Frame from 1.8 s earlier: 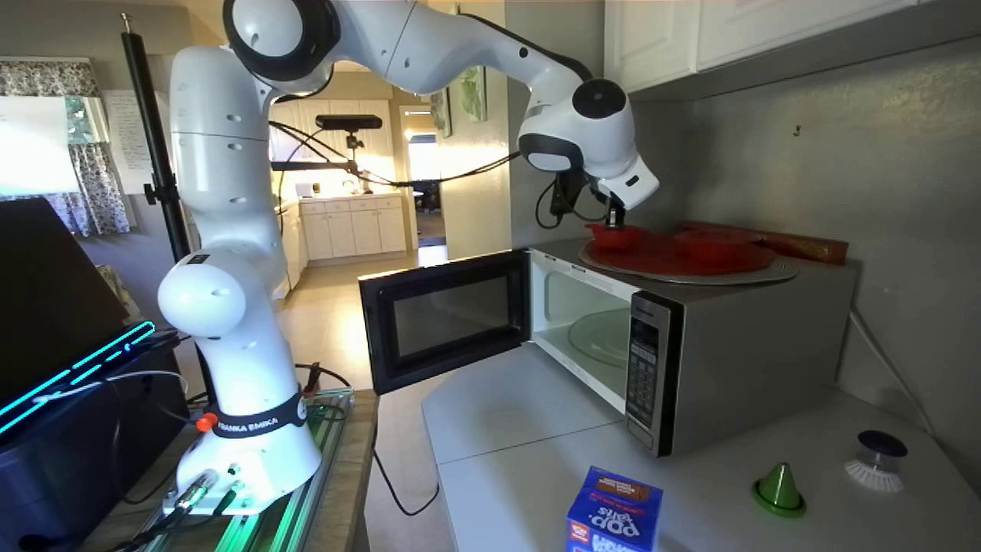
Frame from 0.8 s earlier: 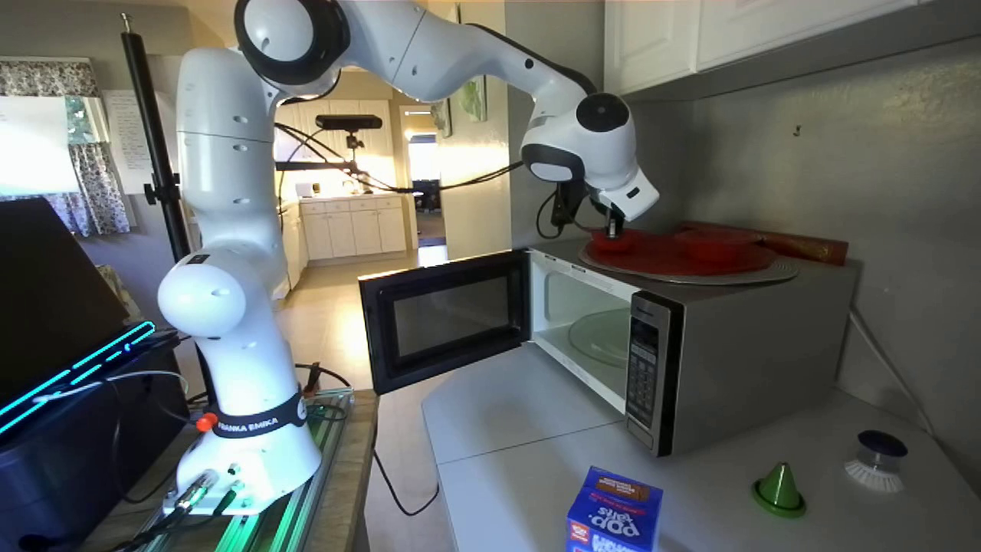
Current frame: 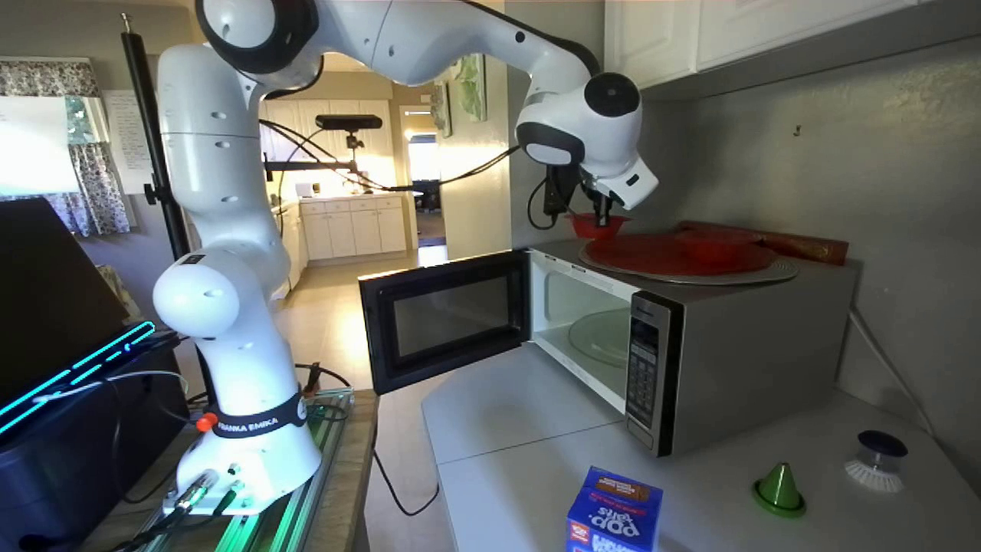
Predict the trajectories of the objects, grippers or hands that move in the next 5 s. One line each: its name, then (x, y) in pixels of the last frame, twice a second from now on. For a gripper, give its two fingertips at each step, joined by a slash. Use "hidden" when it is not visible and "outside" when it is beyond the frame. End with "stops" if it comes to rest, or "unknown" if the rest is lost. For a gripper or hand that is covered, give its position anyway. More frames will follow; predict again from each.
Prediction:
small red bowl: (596, 227) (568, 242) (545, 273) (535, 285) (537, 286) (552, 301) (560, 312) (566, 315) (575, 314) (585, 308) (594, 310)
gripper: (600, 221)/(600, 220) (577, 232)/(577, 230) (558, 272)/(558, 271) (547, 281)/(547, 279) (543, 282)/(543, 280) (550, 304)/(551, 303) (551, 306)/(551, 305) (556, 317)/(556, 315) (563, 319)/(563, 318) (571, 308)/(571, 307) (581, 315)/(582, 313)

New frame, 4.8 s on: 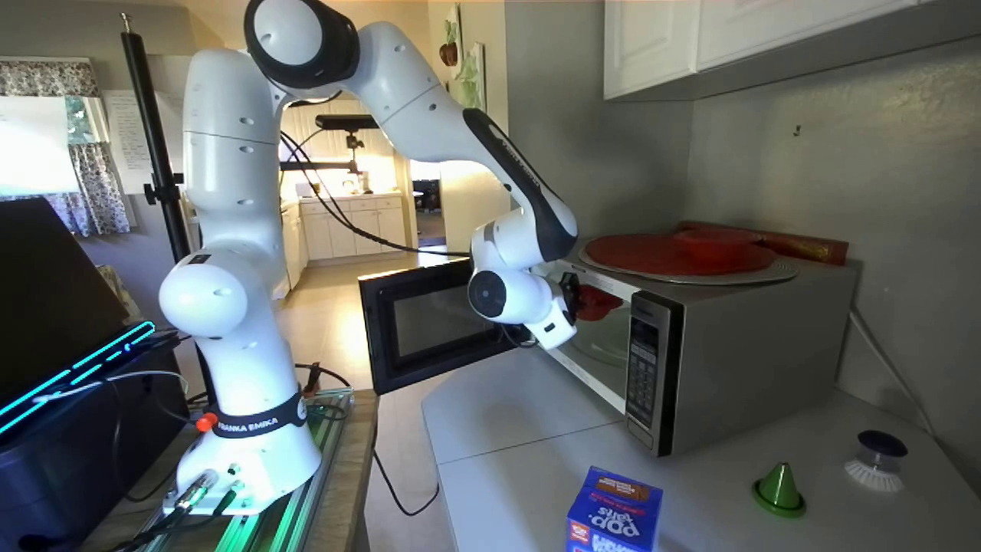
small red bowl: (592, 304) (597, 318) (601, 328) (604, 328) (616, 327) (624, 329) (620, 330) (624, 330) (624, 334) stops
gripper: (579, 308)/(580, 307) (583, 324)/(583, 322) (585, 335)/(586, 333) (589, 333)/(589, 332) (606, 335)/(606, 334) (624, 340)/(624, 339) (605, 340)/(605, 339) (617, 337)/(618, 336) (617, 343)/(617, 341) (606, 348)/(609, 332) (599, 358)/(606, 324)

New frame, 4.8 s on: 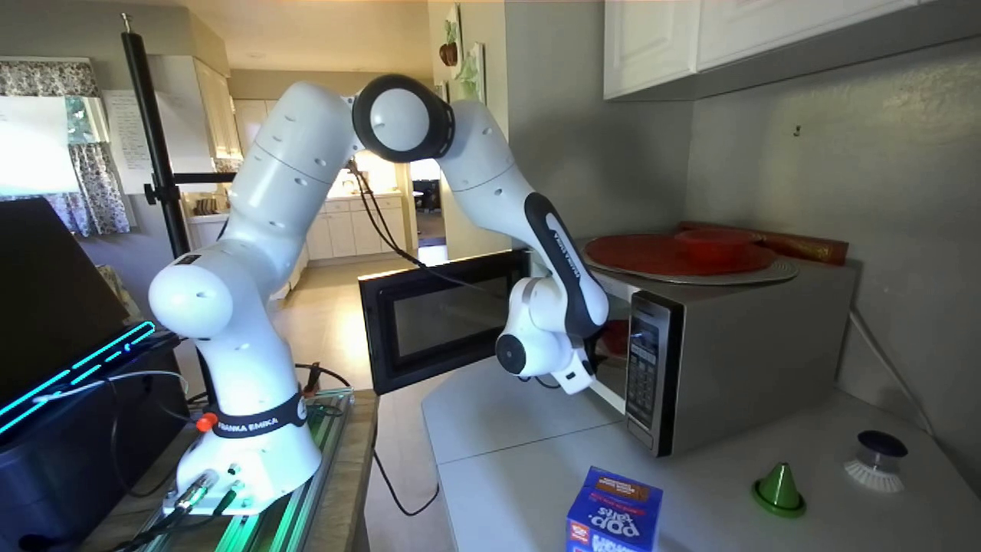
gripper: (601, 357)/(607, 330) (588, 360)/(595, 323) (567, 363)/(574, 326) (548, 372)/(558, 332) (515, 362)/(524, 321) (503, 323)/(504, 280) (500, 280)/(491, 240) (498, 257)/(480, 223) (496, 254)/(475, 223) (464, 233)/(438, 218) (426, 223)/(415, 222)

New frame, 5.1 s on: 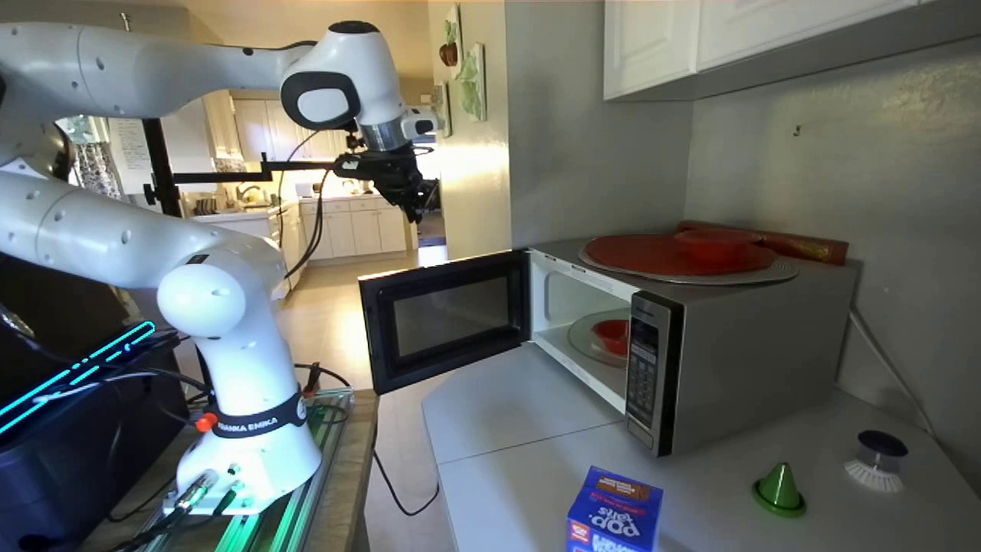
black microwave door: (448, 319) (448, 319) (448, 319) (448, 319) (448, 319) (448, 319) (448, 319) (451, 322) (463, 328) (486, 336) (520, 342)
gripper: (420, 223)/(414, 222) (413, 225)/(413, 225) (396, 224)/(396, 224) (402, 236)/(402, 236) (411, 259)/(410, 259) (398, 262)/(398, 262) (408, 269)/(407, 269) (415, 276)/(415, 277) (441, 277)/(441, 277) (462, 281)/(462, 281) (476, 289)/(476, 290)

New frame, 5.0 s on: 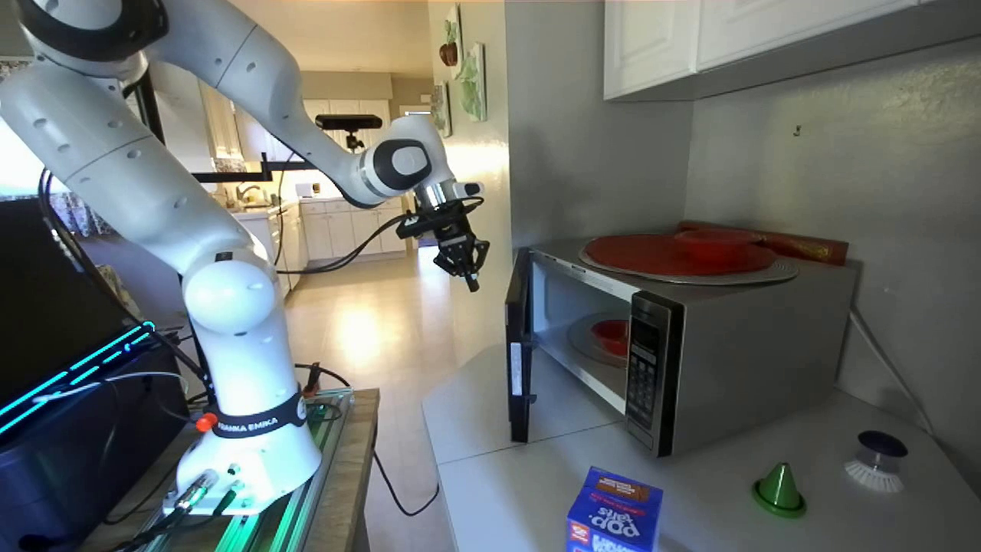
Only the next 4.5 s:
black microwave door: (520, 342) (551, 339) (569, 336) stops
gripper: (476, 289)/(476, 290) (508, 299)/(507, 299) (554, 287)/(553, 287) (558, 287)/(558, 287) (573, 292)/(573, 292) (589, 298)/(589, 298) (587, 300)/(587, 300) (570, 310)/(570, 310) (545, 297)/(536, 292) (535, 266)/(518, 254)

